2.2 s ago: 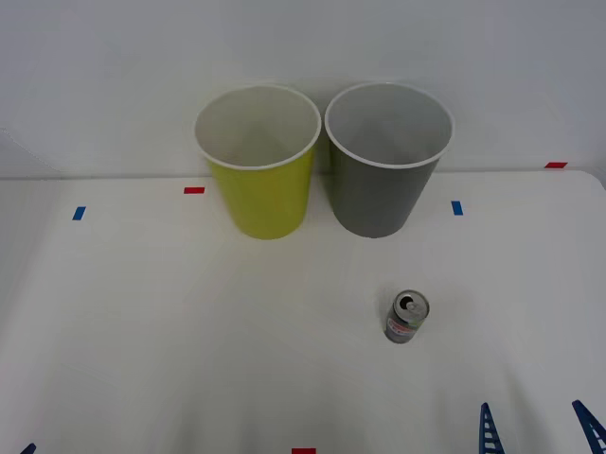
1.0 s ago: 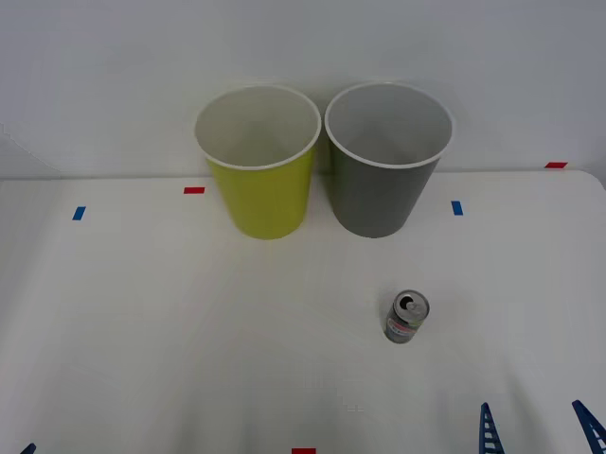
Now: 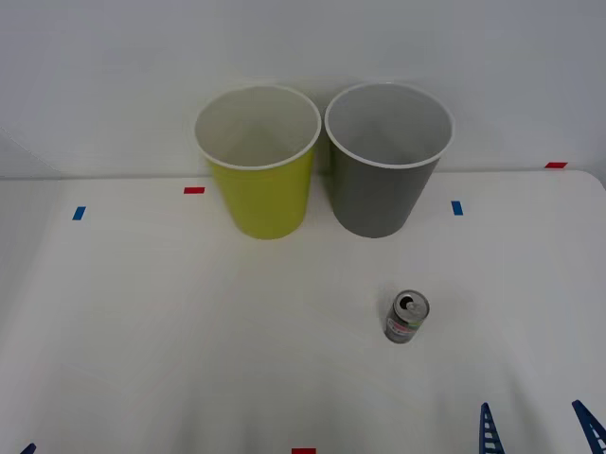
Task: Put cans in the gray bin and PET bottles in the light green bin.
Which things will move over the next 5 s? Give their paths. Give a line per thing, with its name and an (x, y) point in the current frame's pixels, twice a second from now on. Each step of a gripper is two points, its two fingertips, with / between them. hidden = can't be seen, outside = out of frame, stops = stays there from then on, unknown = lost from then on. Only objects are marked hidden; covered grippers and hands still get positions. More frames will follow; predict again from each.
robot's right gripper: (489, 407)/(573, 404) (489, 407)/(573, 404) (489, 407)/(573, 404) (483, 415)/(569, 411) (478, 446)/(561, 431) (436, 423)/(509, 398) (402, 375)/(469, 352) (393, 344)/(457, 326) (388, 317)/(450, 302) (378, 303)/(437, 289) (398, 296)/(413, 293)

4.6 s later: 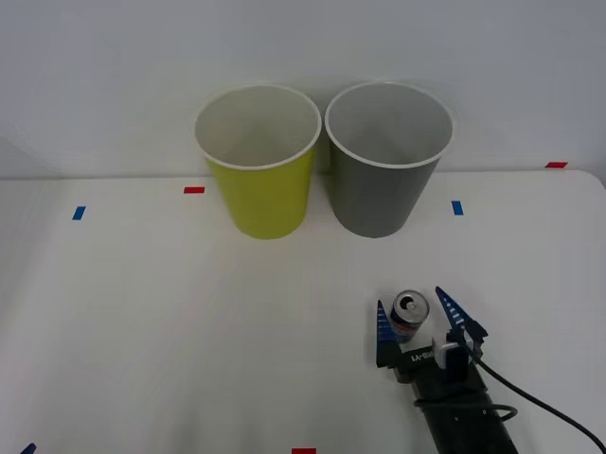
aluminum drink can: (406, 317) (414, 313) (431, 291) (446, 267) (449, 208) (439, 141) (422, 77) (418, 56) (409, 54) hidden hidden
robot's right gripper: (381, 301)/(433, 289) (401, 295)/(409, 293) (408, 277)/(414, 276) (433, 247)/(440, 245) (443, 189)/(451, 186) (419, 118)/(426, 114) (405, 57)/(411, 55) (402, 33)/(408, 32) (395, 36)/(402, 34) (358, 35)/(419, 17) (385, 24)/(465, 4)

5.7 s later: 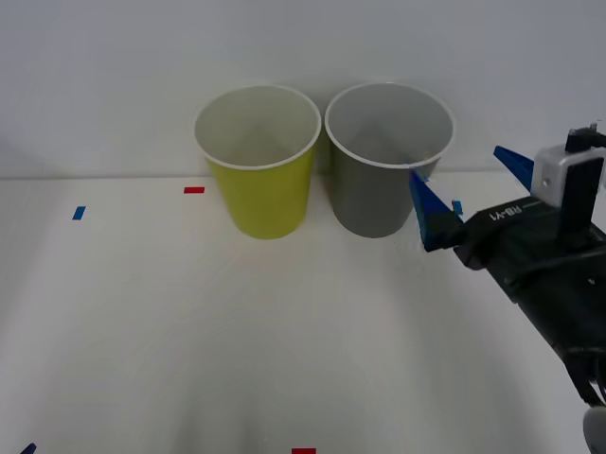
robot's right gripper: (417, 177)/(495, 155) (431, 220)/(509, 199) (445, 277)/(517, 261) (457, 321)/(532, 303) (484, 384)/(562, 372) (492, 412)/(574, 404) (496, 415)/(579, 408) stops

